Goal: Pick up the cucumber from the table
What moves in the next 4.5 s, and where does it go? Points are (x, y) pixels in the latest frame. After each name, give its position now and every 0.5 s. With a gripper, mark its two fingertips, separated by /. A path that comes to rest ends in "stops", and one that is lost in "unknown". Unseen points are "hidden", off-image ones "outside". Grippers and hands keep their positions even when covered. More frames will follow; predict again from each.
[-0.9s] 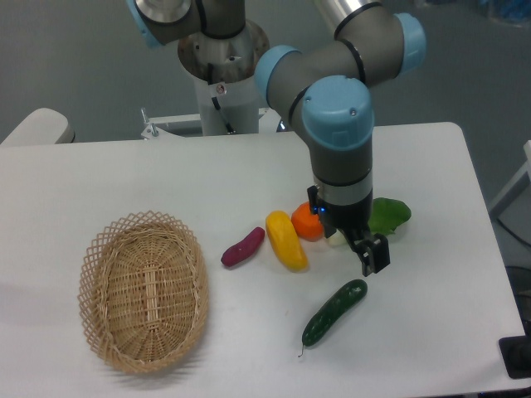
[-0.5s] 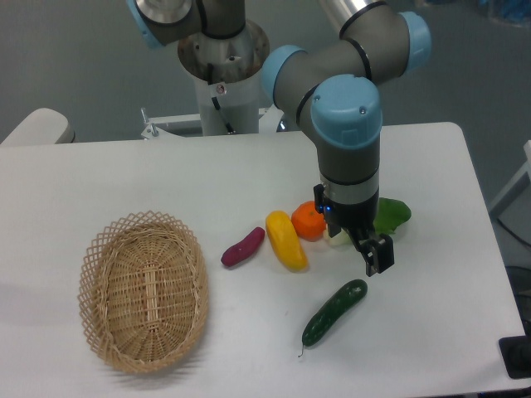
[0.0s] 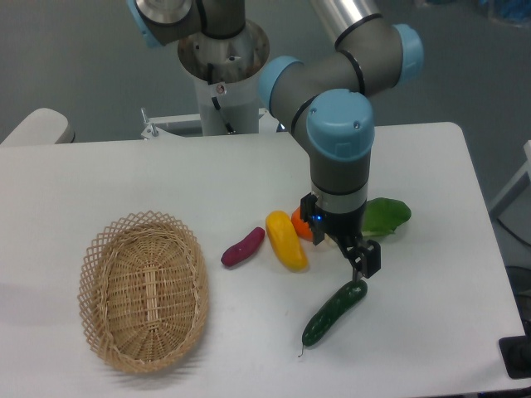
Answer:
dark green cucumber: (334, 312) (334, 312) (334, 312) (334, 312) (334, 312) (336, 313) (335, 313) (319, 301) (306, 268) (327, 245)
gripper: (358, 275)/(322, 241) (344, 290)/(302, 263) (340, 308)/(301, 279) (354, 328)/(317, 299) (352, 333)/(316, 304) (342, 325)/(320, 307) (337, 320)/(329, 313) (317, 313)/(309, 305) (293, 277)/(285, 269) (330, 248)/(322, 239)

